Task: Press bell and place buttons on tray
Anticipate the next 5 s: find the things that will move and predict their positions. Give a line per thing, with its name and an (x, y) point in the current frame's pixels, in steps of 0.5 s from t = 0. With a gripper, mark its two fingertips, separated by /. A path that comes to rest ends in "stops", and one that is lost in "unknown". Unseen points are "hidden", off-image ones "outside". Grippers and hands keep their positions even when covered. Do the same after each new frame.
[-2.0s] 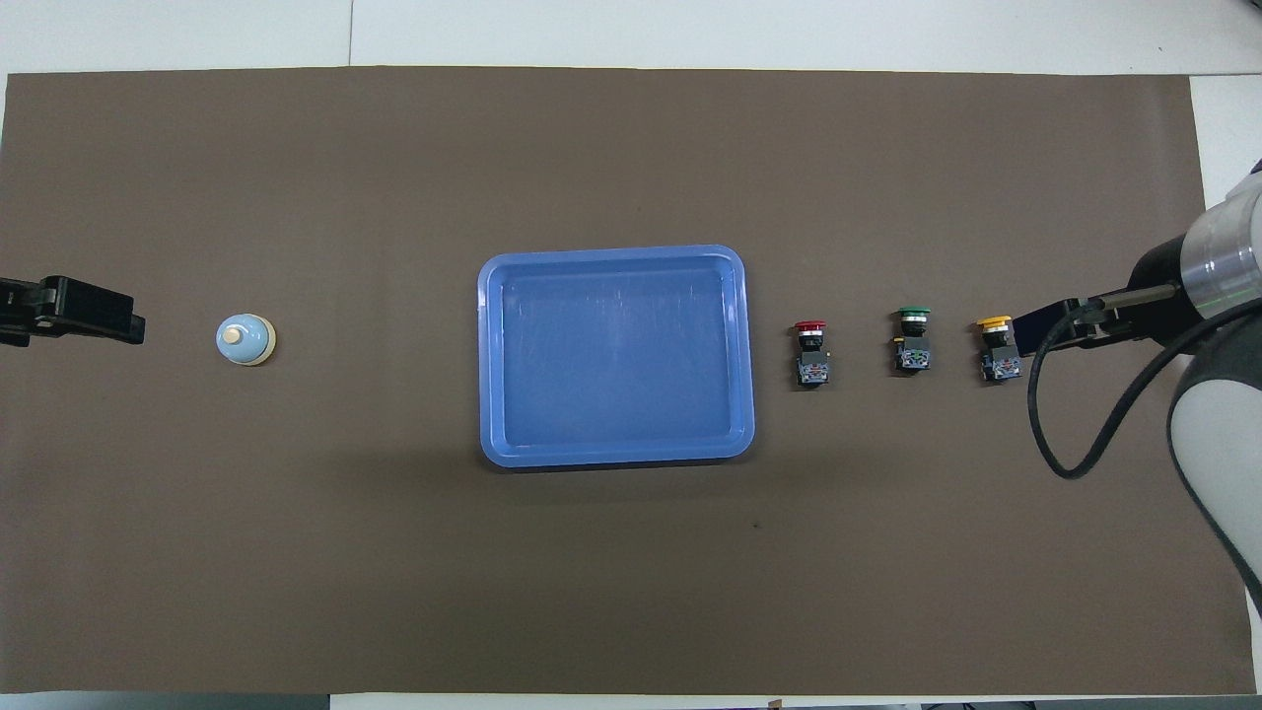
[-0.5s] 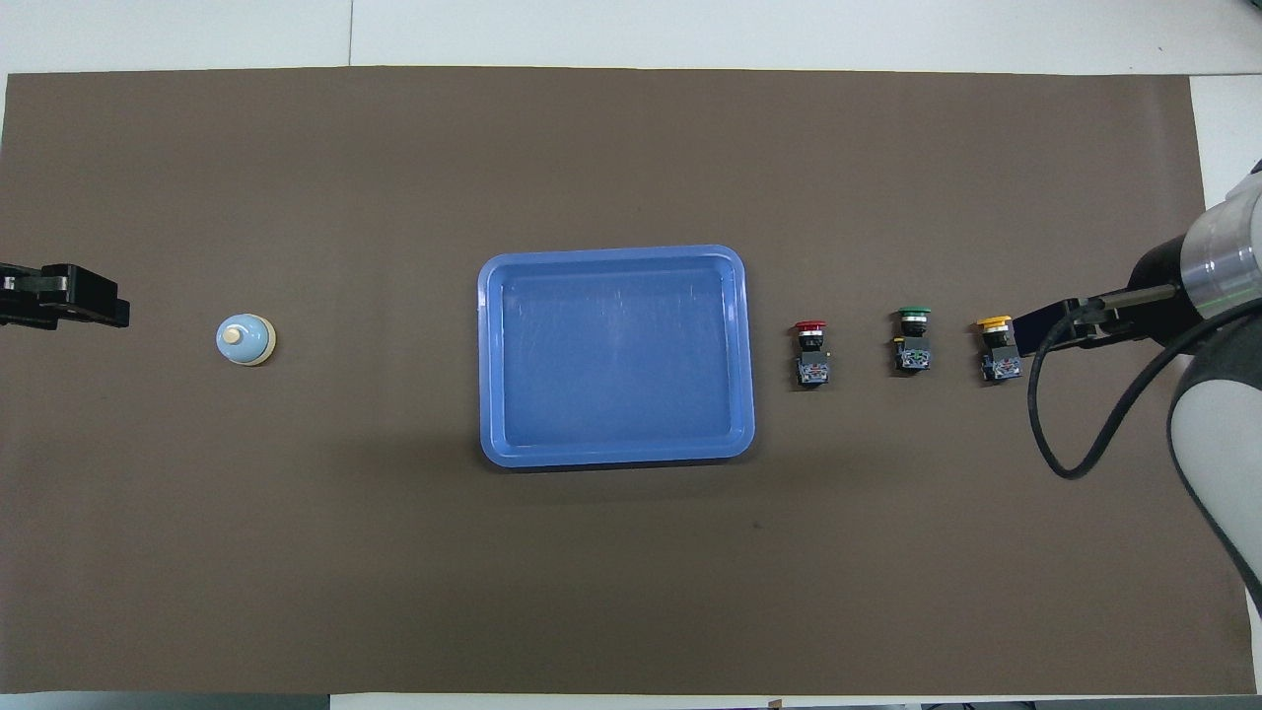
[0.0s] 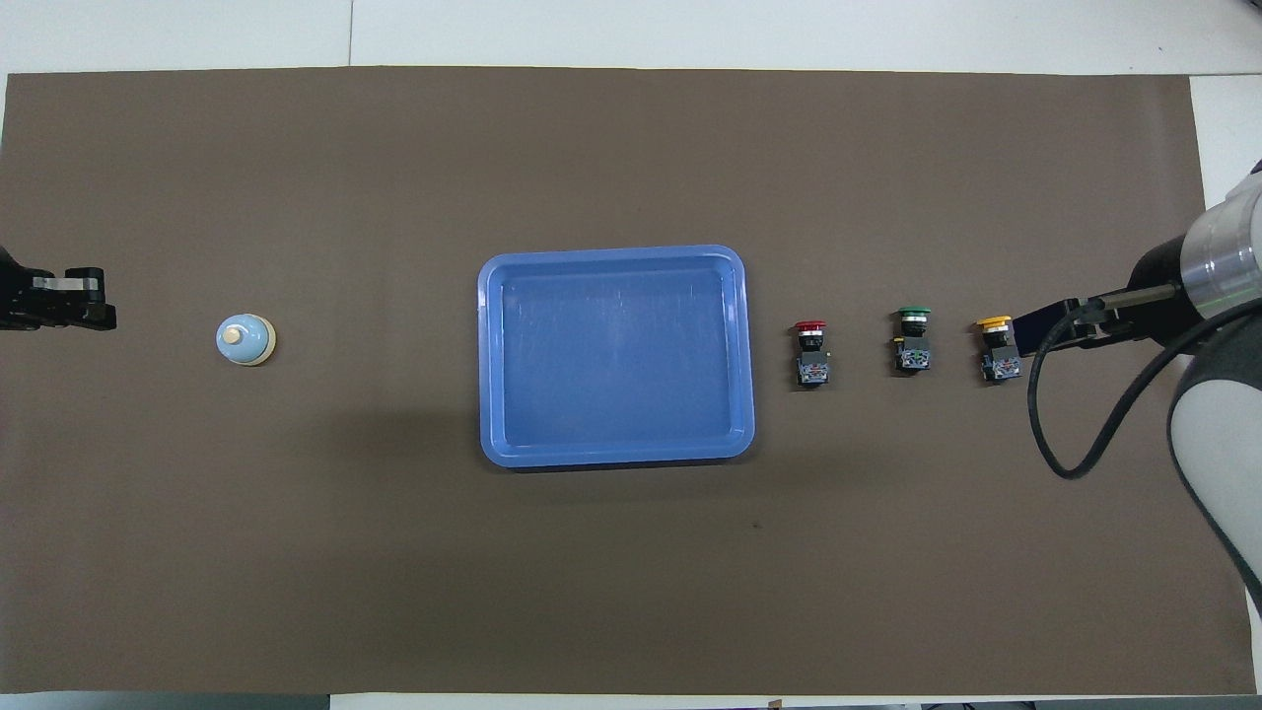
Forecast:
robot's left gripper: (86, 314)/(85, 315) (138, 302)/(137, 302) (175, 306)/(174, 306) (200, 318)/(199, 318) (208, 323)/(207, 323) (142, 300)/(110, 304) (124, 347)/(24, 357) (102, 365)/outside (117, 363)/(9, 368) stops
robot's right gripper: (1129, 327)/(1024, 343) (1129, 327)/(1024, 343) (1129, 327)/(1024, 343) (1129, 327)/(1024, 343) (1129, 327)/(1024, 343) (1129, 327)/(1024, 343) (1129, 327)/(1024, 343) (1129, 327)/(1024, 343) (1129, 327)/(1024, 343) (1130, 327)/(1025, 343) (1199, 326)/(1094, 329)

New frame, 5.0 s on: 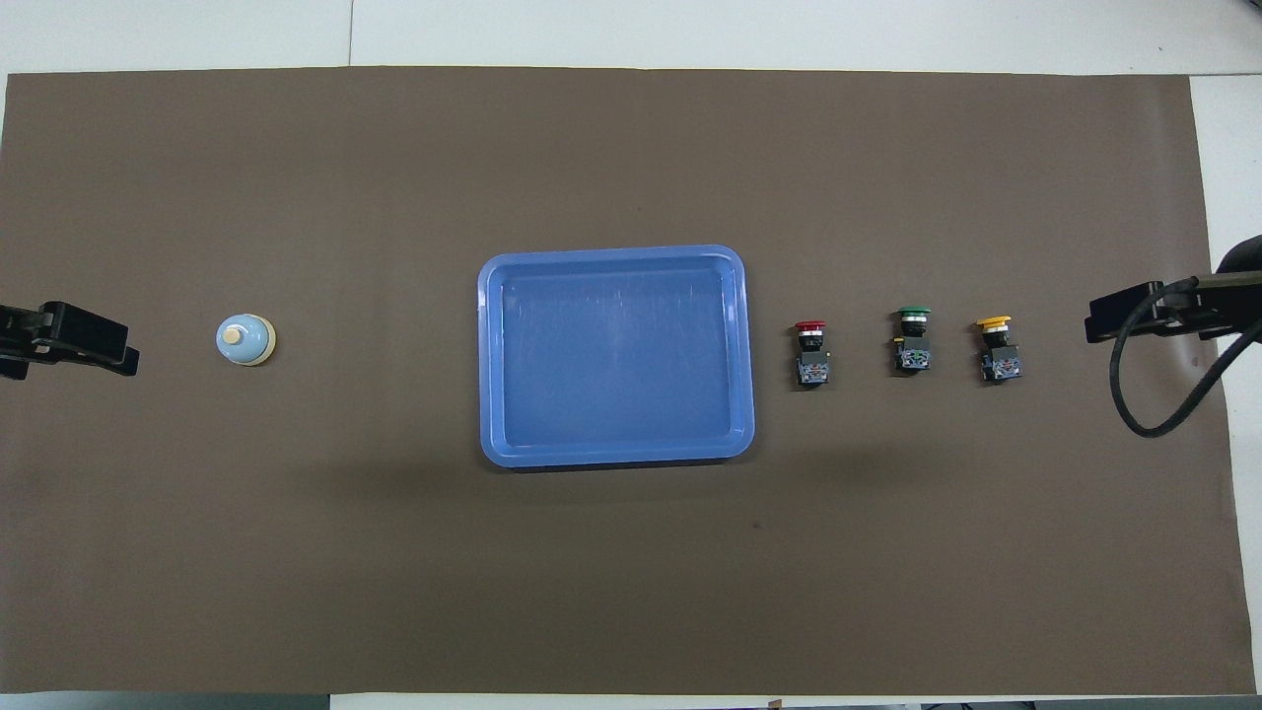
yellow-capped push button: (998, 349) (998, 349) (998, 349) (998, 349) (998, 349) (991, 322) (888, 305) hidden hidden (716, 349) (716, 349)
robot's right gripper: (1200, 326)/(1094, 330) (1157, 322)/(1070, 321) (1075, 335)/(1002, 342) (1045, 347)/(978, 361) (1017, 359)/(969, 366) (1009, 345)/(980, 349) (851, 326)/(818, 328) (711, 372)/(679, 372) (726, 362)/(695, 361) (755, 361)/(684, 360) (895, 317)/(820, 321)

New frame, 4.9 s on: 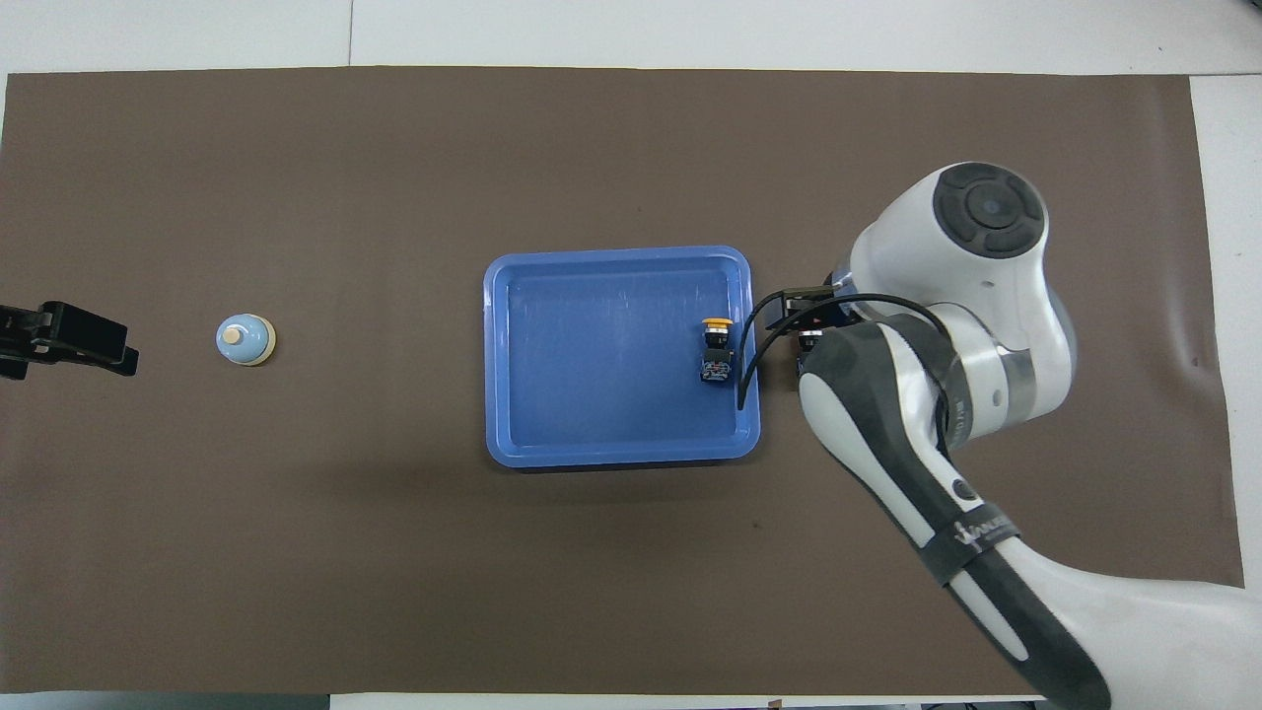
green-capped push button: hidden (913, 339) (913, 339) (913, 339) (913, 339) (793, 312) hidden hidden hidden hidden (647, 355)
robot's right gripper: (863, 323)/(788, 325) (942, 339)/(871, 341) (962, 356)/(895, 358) (951, 355)/(893, 357) (924, 349)/(895, 350) (825, 323)/(793, 325) (683, 354)/(652, 356) (676, 351)/(646, 353) (667, 362)/(637, 363) (695, 359)/(625, 361) (831, 319)/(758, 319)

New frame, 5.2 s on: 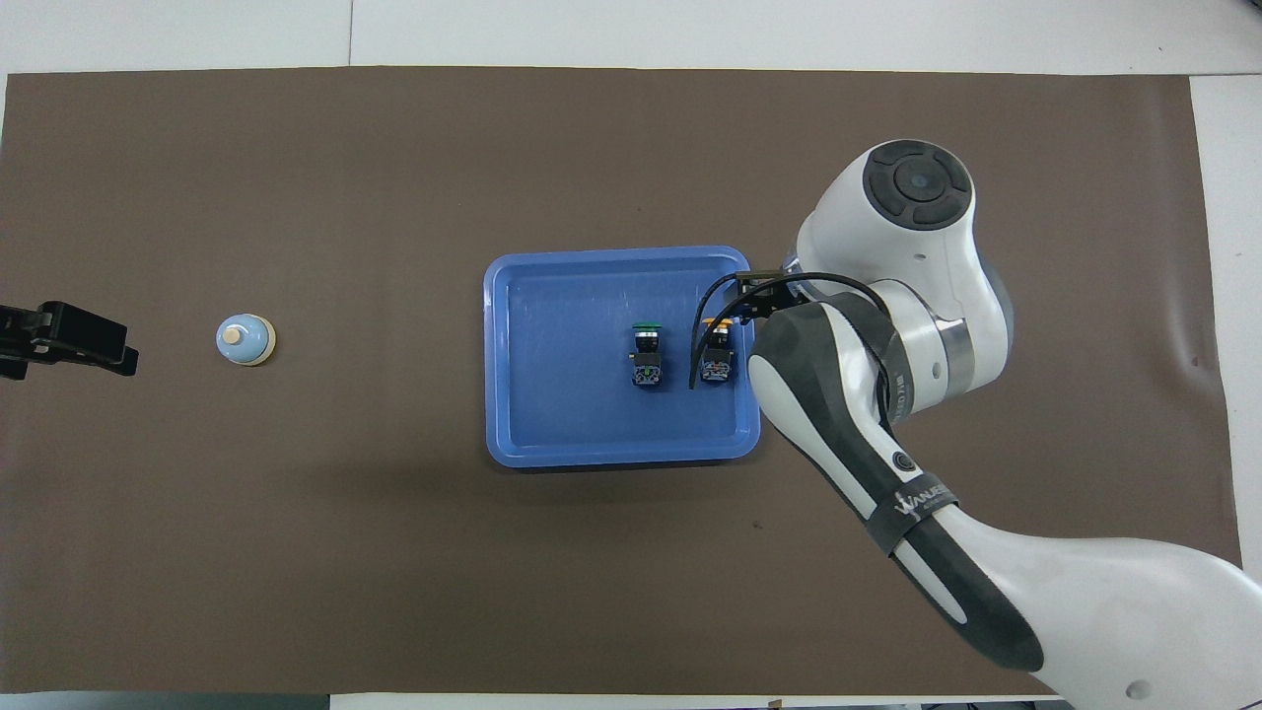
red-capped push button: hidden (810, 353) (809, 351) (789, 332) hidden hidden hidden hidden hidden (582, 357) (582, 357)
robot's right gripper: (852, 326)/(781, 328) (850, 348)/(782, 351) (838, 366)/(789, 368) (809, 339)/(778, 341) (625, 367)/(593, 368) (599, 358)/(568, 359) (598, 359)/(568, 360) (608, 370)/(562, 371) (646, 350)/(572, 350) (849, 323)/(758, 326) (1020, 342)/(920, 348)

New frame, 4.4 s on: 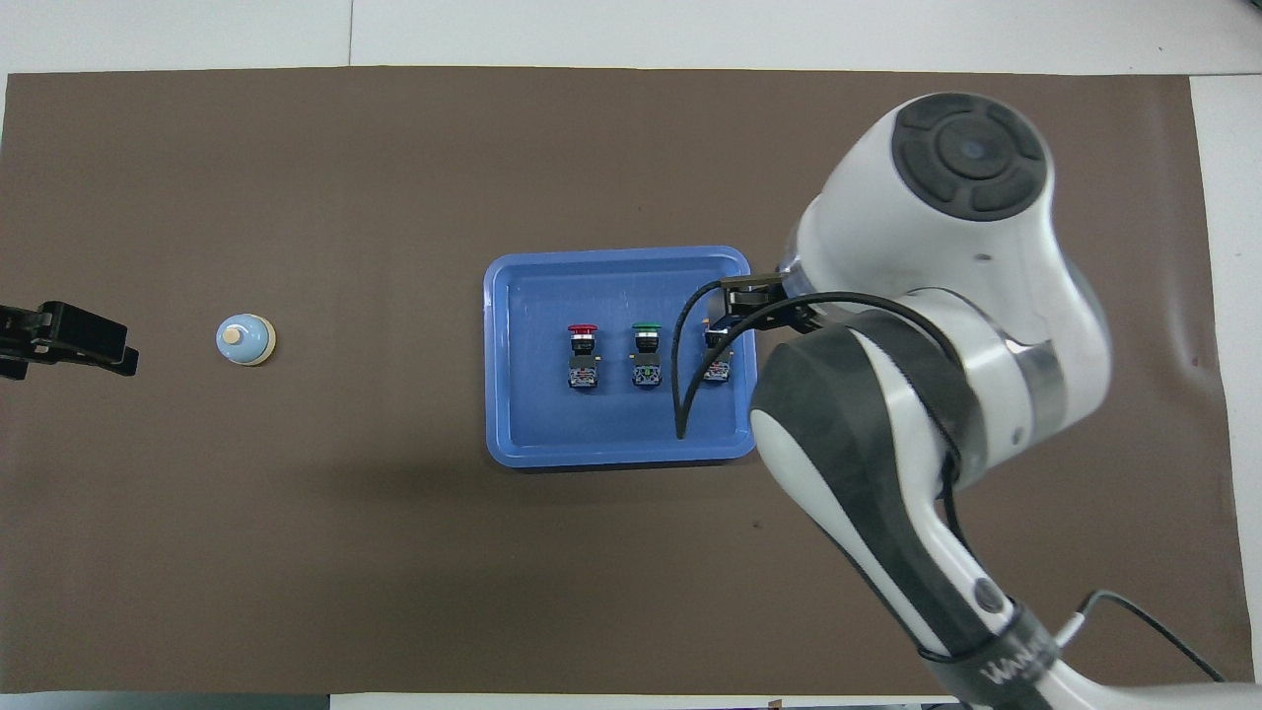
robot's left gripper: (110, 360)/(0, 365) (110, 360)/(0, 365) (110, 360)/(0, 365) (110, 360)/(0, 365) (110, 360)/(0, 365) (110, 360)/(0, 365) (110, 360)/(0, 365) (87, 340)/(37, 348) (114, 358)/(113, 358) (175, 335)/(174, 335) (205, 324)/(204, 324)
robot's right gripper: (824, 322)/(735, 325) (993, 341)/(894, 347) (1148, 328)/(1045, 330) (1170, 343)/(1067, 341) (1174, 344)/(1072, 342) (1180, 349)/(1079, 345) (1191, 341)/(1088, 345) stops

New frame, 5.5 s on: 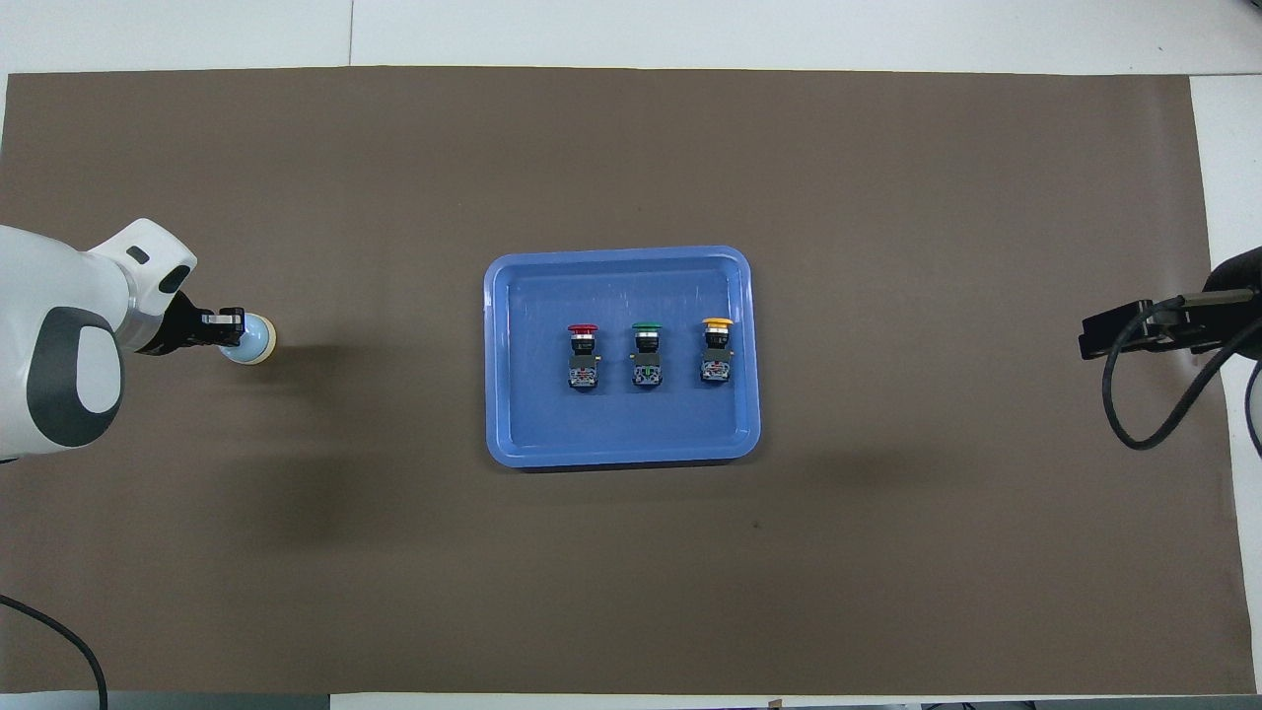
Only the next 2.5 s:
robot's left gripper: (217, 333)/(216, 333) (183, 319)/(149, 323) (123, 347)/(22, 359) (106, 365)/(0, 380) (137, 348)/(35, 361) (125, 334)/(22, 348)

